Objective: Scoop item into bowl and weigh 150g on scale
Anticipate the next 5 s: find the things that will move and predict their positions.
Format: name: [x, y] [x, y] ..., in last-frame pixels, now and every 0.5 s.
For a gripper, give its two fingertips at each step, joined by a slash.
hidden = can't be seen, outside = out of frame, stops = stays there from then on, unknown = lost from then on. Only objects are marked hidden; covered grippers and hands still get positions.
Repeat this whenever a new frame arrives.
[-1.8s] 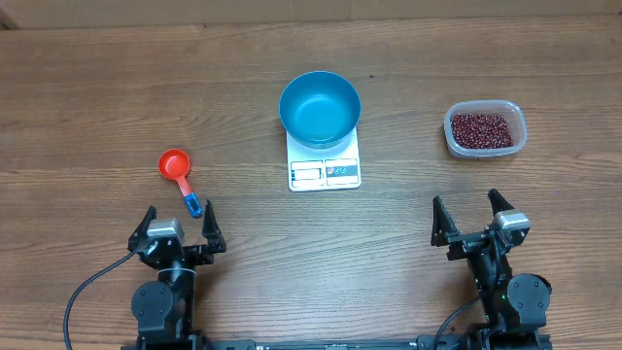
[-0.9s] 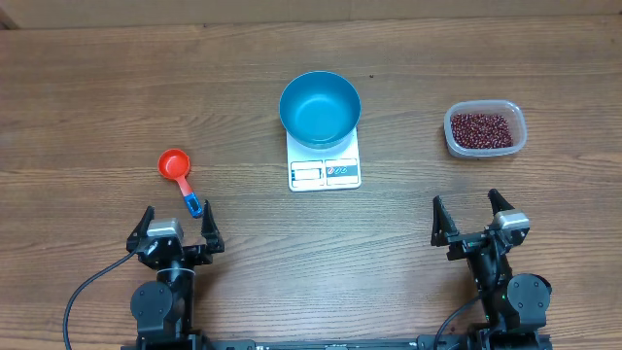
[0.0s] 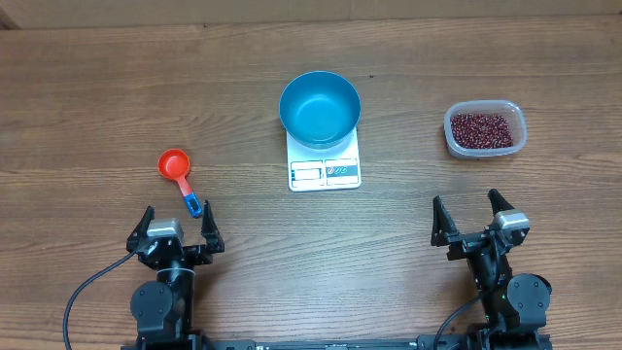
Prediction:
robot's left gripper: [153, 208]/[205, 203] [153, 208]/[205, 203] [153, 208]/[205, 203] [153, 208]/[206, 203] [152, 206]/[204, 200] [156, 206]/[209, 203] [153, 203]/[208, 201] [158, 191]/[212, 189] [159, 174]/[213, 172] [159, 164]/[213, 163] [162, 171]/[215, 168]

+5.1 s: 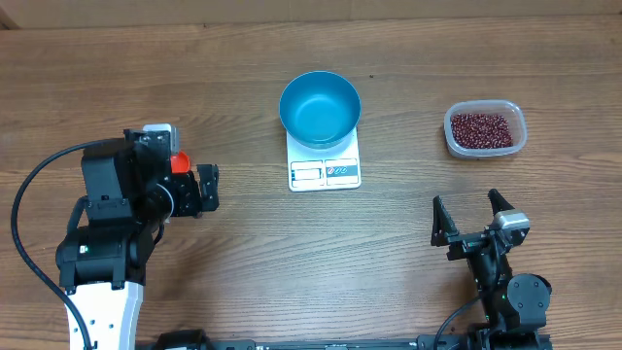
red scoop with blue handle tip: [180, 179] [180, 179] [180, 179] [180, 179] [181, 173] [188, 155] [244, 136] [283, 136] [292, 142] [302, 147] [309, 152]
robot's left gripper: [163, 173]/[216, 170] [158, 165]/[201, 154] [147, 153]/[168, 145] [147, 172]/[173, 163] [163, 170]/[166, 169] [163, 142]/[164, 142] [228, 124]/[228, 124] [254, 133]/[255, 132] [266, 141]/[266, 141] [270, 161]/[271, 160] [282, 168]/[282, 167]
robot's right gripper: [437, 202]/[487, 192] [437, 202]/[488, 192] [437, 202]/[488, 192] [437, 202]/[488, 192] [437, 202]/[487, 192] [437, 202]/[488, 192] [436, 203]/[485, 192] [411, 224]/[441, 200] [402, 192]/[423, 181] [380, 138]/[385, 142] [325, 164]/[334, 169]

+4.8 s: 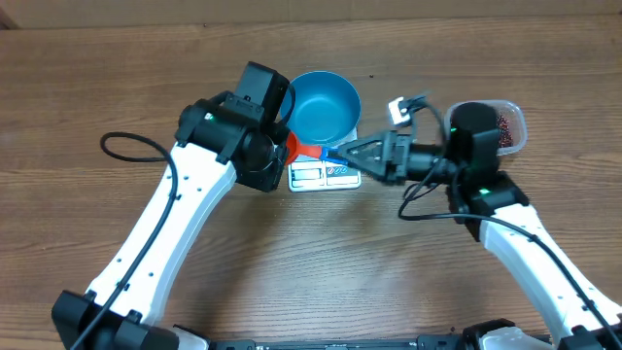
red scoop with blue handle tip: [307, 151] [312, 155] [315, 158] [316, 159] [315, 159] [318, 162] [322, 166] [363, 172] [426, 178] [455, 180] [455, 182]
robot's left gripper: [278, 165]/[278, 165] [284, 169]/[284, 169] [291, 175]/[291, 174] [291, 175]/[291, 175] [289, 174]/[290, 174] [283, 188]/[294, 160] [280, 175]/[298, 147] [278, 115]/[301, 101] [296, 117]/[323, 111] [311, 150]/[329, 151] [347, 173]/[347, 174]
robot's right gripper: [340, 157]/[347, 163] [324, 161]/[331, 166] [327, 159]/[331, 162] [328, 161]/[330, 162] [327, 161]/[331, 164] [329, 162]/[329, 163] [339, 167]/[339, 167] [381, 175]/[381, 175] [436, 181]/[436, 181] [463, 181]/[463, 181] [463, 186]/[463, 186]

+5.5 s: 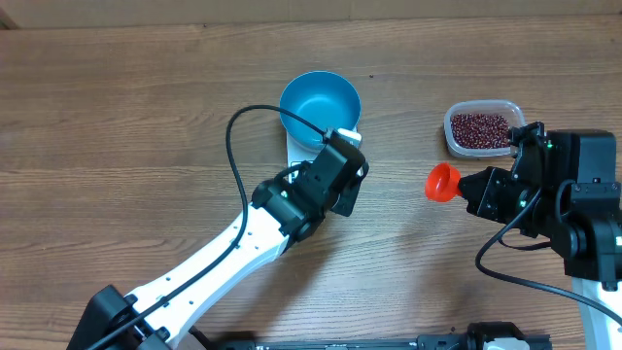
robot's left gripper: [342, 178]/[342, 178] [331, 166]/[332, 166] [336, 171]/[336, 172] [333, 171]/[333, 172] [331, 172]/[331, 172] [331, 169]/[331, 169] [331, 169]/[331, 169] [334, 168]/[335, 168] [296, 183]/[297, 183] [276, 173]/[277, 173] [254, 161]/[298, 184]

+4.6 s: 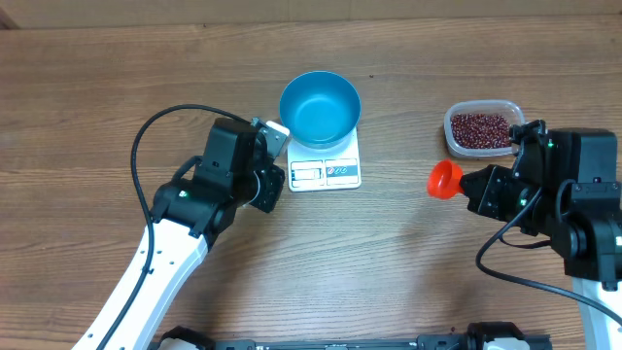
robot's left gripper: [273, 171]/[276, 172] [254, 161]/[298, 184] [250, 162]/[292, 191] [228, 148]/[266, 178] [234, 140]/[267, 179] [228, 134]/[258, 172] [234, 140]/[260, 176] [229, 135]/[257, 171] [229, 130]/[256, 167] [233, 123]/[257, 166] [240, 124]/[261, 168]

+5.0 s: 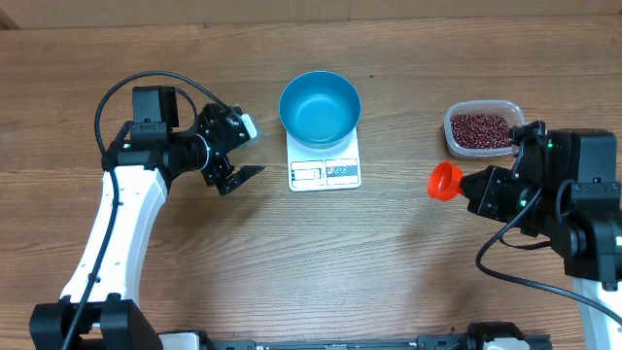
robot's left gripper: [240, 124]/[261, 168] [238, 125]/[261, 167] [234, 125]/[258, 167] [235, 125]/[259, 167] [249, 119]/[270, 163] [232, 119]/[257, 162] [231, 119]/[256, 161] [235, 128]/[259, 170] [246, 135]/[265, 179] [234, 135]/[255, 178] [229, 136]/[251, 178]

